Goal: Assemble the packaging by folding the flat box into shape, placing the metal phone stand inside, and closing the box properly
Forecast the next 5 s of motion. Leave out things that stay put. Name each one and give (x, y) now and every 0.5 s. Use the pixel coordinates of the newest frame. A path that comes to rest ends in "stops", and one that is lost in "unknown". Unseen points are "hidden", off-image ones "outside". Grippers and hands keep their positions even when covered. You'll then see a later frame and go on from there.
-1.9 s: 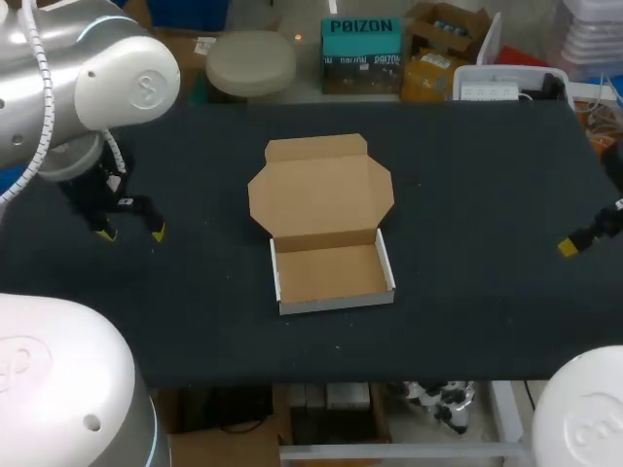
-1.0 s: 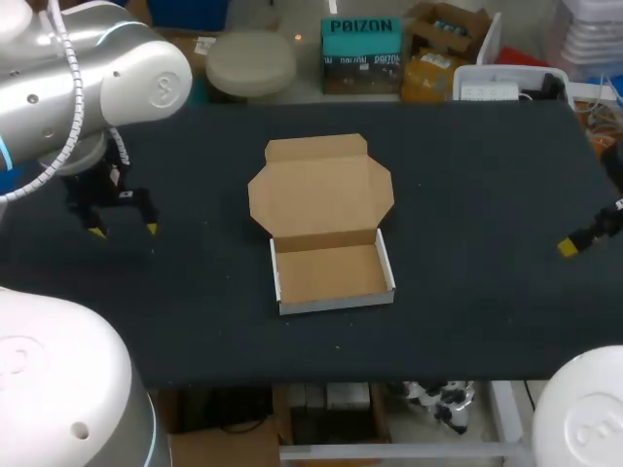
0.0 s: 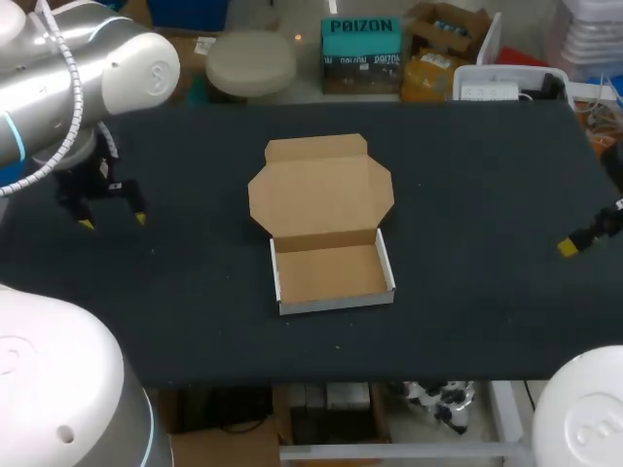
robot's left gripper: (114, 217) (108, 210) (107, 200) (105, 191) (101, 184) (107, 178) (105, 176) (112, 170) (114, 165) (116, 157) (128, 154)

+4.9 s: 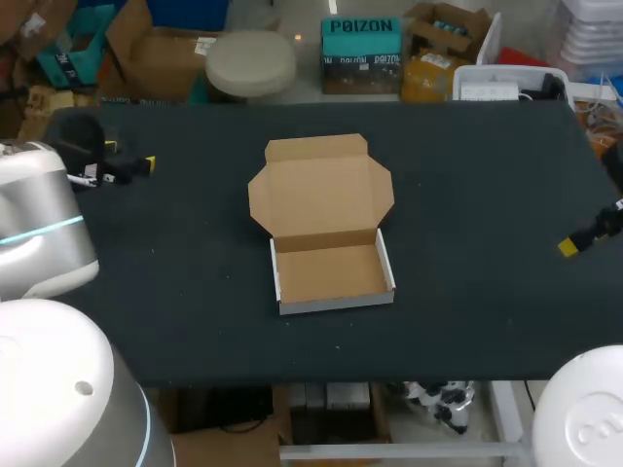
robot's left gripper: (128, 155) (134, 151) (136, 157) (131, 166) (131, 178) (122, 182) (112, 179) (117, 191) (119, 204) stops

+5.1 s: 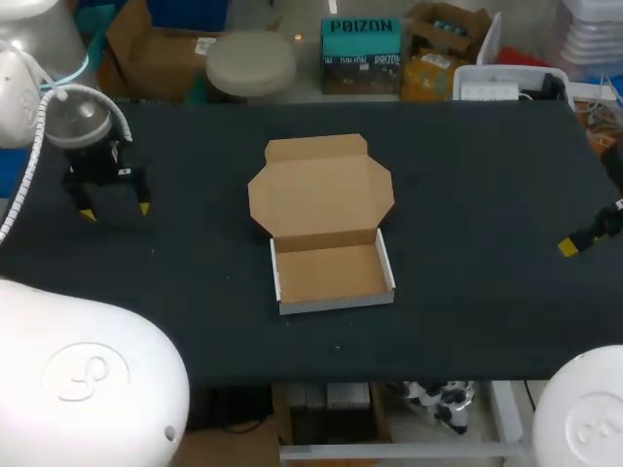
robot's left gripper: (117, 208) (112, 201) (108, 195) (108, 187) (110, 179) (109, 175) (110, 174) (108, 166) (106, 160) (107, 158) (108, 154)

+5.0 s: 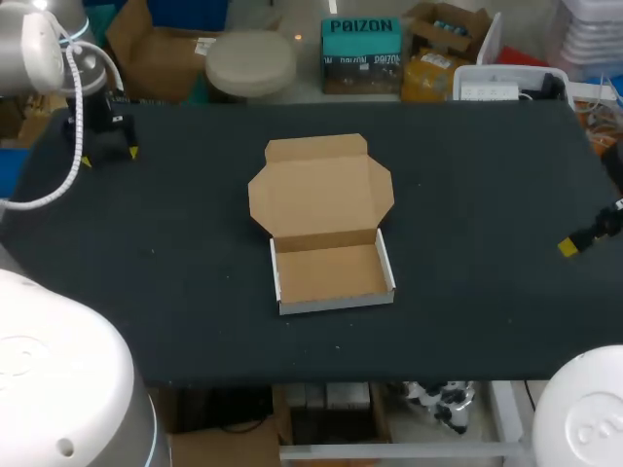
dark metal phone stand: (105, 144) (105, 144) (105, 144) (105, 144) (105, 144) (105, 144) (106, 142) (107, 140) (107, 143) (110, 149) (122, 159)
robot's left gripper: (108, 154) (107, 151) (105, 147) (104, 145) (104, 143) (102, 141) (103, 139) (104, 136) (108, 139) (111, 146) (124, 157)
robot's right gripper: (586, 238) (586, 238) (586, 238) (586, 238) (586, 238) (586, 238) (586, 238) (586, 238) (586, 238) (586, 238) (567, 251)

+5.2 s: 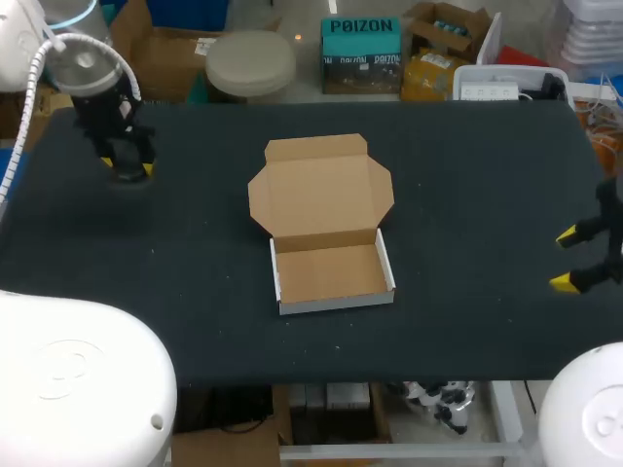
dark metal phone stand: (128, 164) (135, 172) (141, 164) (165, 168) (198, 189) (232, 206) (262, 222) (286, 233) (311, 244) (318, 254) (324, 261)
robot's left gripper: (130, 162) (137, 168) (143, 160) (168, 163) (200, 183) (231, 201) (267, 216) (293, 224) (313, 235) (322, 248) (326, 255)
robot's right gripper: (565, 259) (538, 265) (531, 264) stops

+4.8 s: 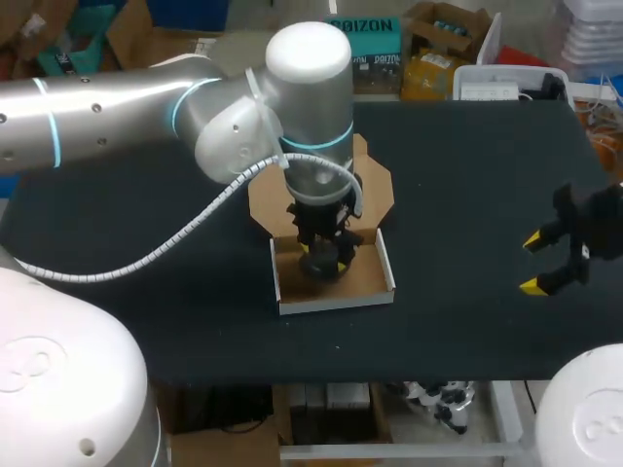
dark metal phone stand: (323, 260) (325, 263) (327, 266) (329, 270) (328, 270) (328, 270) (328, 270) (327, 270) (327, 271) (329, 275) (330, 279)
robot's left gripper: (326, 253) (326, 258) (328, 262) (330, 260) (330, 259) (326, 255) (326, 255) (319, 261) (322, 275) (328, 287) (331, 298)

